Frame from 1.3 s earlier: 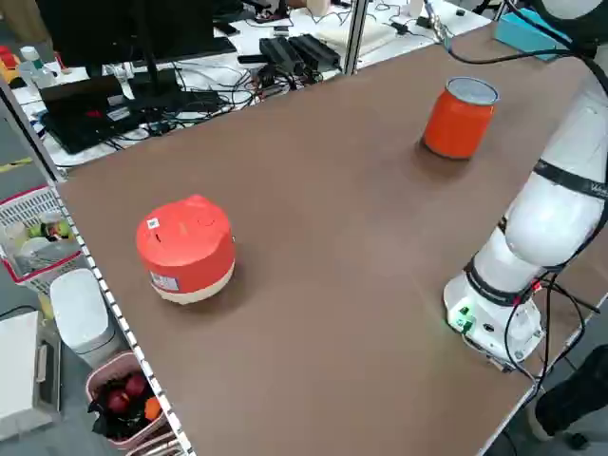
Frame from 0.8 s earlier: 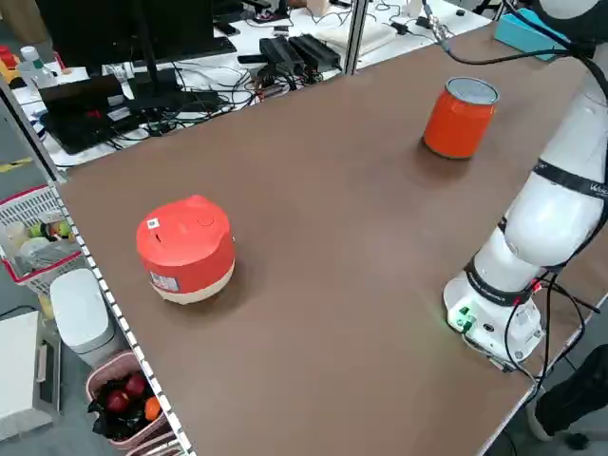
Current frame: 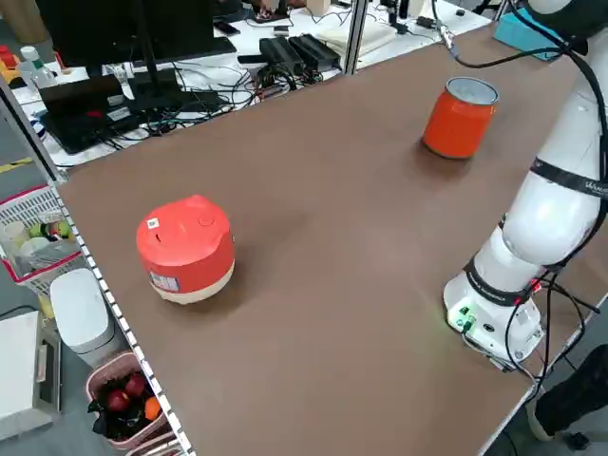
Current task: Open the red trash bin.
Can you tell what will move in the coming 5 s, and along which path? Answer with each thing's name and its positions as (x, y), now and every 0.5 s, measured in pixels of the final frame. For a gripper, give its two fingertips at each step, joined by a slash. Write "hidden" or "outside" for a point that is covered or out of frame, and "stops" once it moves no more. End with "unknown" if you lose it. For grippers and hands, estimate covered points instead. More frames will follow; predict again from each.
black robot gripper: (392, 23)/(404, 18) (412, 45)/(436, 28) (432, 67)/(468, 38) (452, 89)/(500, 48) (454, 94)/(493, 77) (454, 94)/(489, 78) (454, 94)/(485, 79) (454, 94)/(482, 81) (450, 87)/(467, 77) (438, 77)/(448, 69) (392, 54)/(405, 47)

